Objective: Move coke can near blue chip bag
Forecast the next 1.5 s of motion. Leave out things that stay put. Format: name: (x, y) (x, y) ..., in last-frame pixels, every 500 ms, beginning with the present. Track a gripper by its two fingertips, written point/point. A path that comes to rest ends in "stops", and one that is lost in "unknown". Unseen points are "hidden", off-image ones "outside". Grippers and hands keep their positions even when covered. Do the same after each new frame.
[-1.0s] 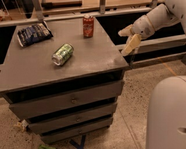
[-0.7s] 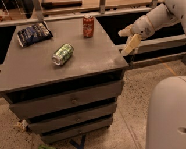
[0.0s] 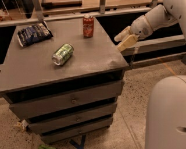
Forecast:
robot gripper: (115, 39)/(117, 50) (114, 41)/(114, 47) (115, 39)/(115, 49) (118, 34)/(118, 53)

